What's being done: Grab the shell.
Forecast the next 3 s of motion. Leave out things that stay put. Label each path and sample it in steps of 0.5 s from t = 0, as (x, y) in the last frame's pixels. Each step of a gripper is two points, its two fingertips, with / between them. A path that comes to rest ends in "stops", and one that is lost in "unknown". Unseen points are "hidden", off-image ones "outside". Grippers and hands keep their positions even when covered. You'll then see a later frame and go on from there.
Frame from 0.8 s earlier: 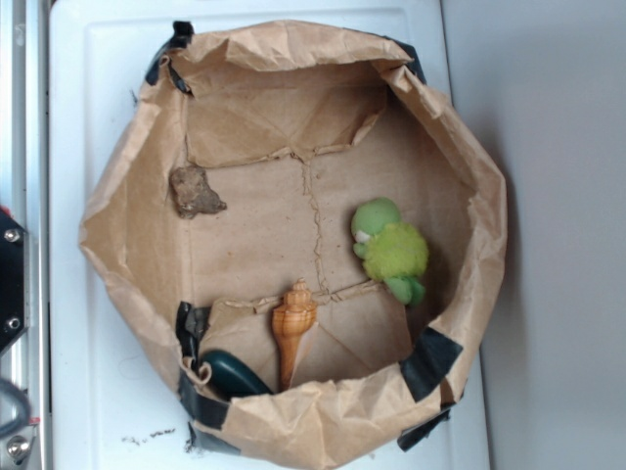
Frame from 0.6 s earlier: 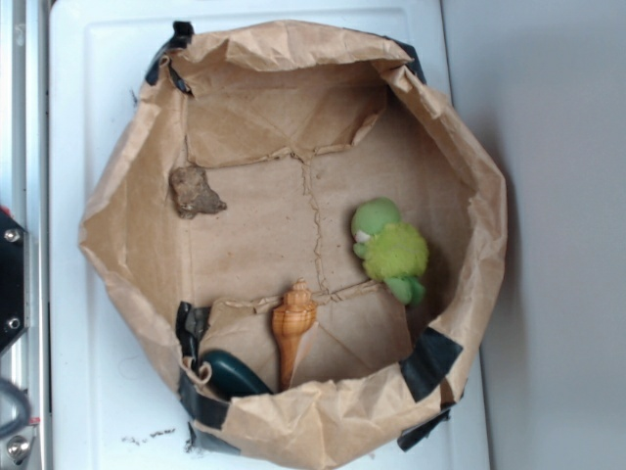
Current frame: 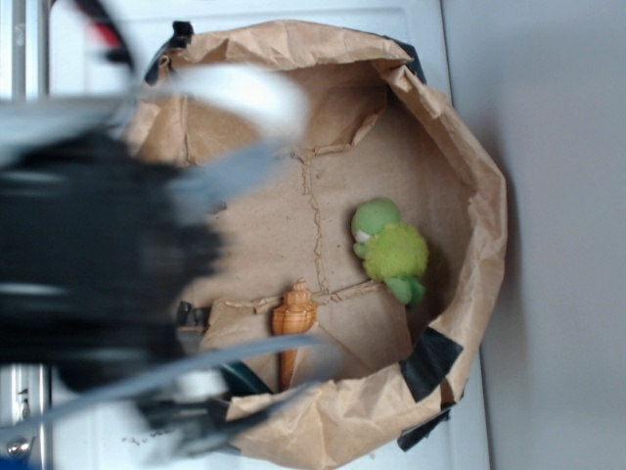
orange spiral shell: (293, 326) (293, 326) (293, 326) (293, 326) (290, 329) (286, 333) (284, 335)
dark green toy cucumber: (236, 380) (236, 380) (236, 380) (236, 380) (231, 378) (225, 375) (222, 374)
black robot gripper: (176, 220)/(166, 289) (327, 200)/(325, 277) (331, 209)/(302, 281) (327, 248)/(275, 299) (325, 276)/(275, 310) (318, 296)/(273, 318) (314, 308)/(272, 323)

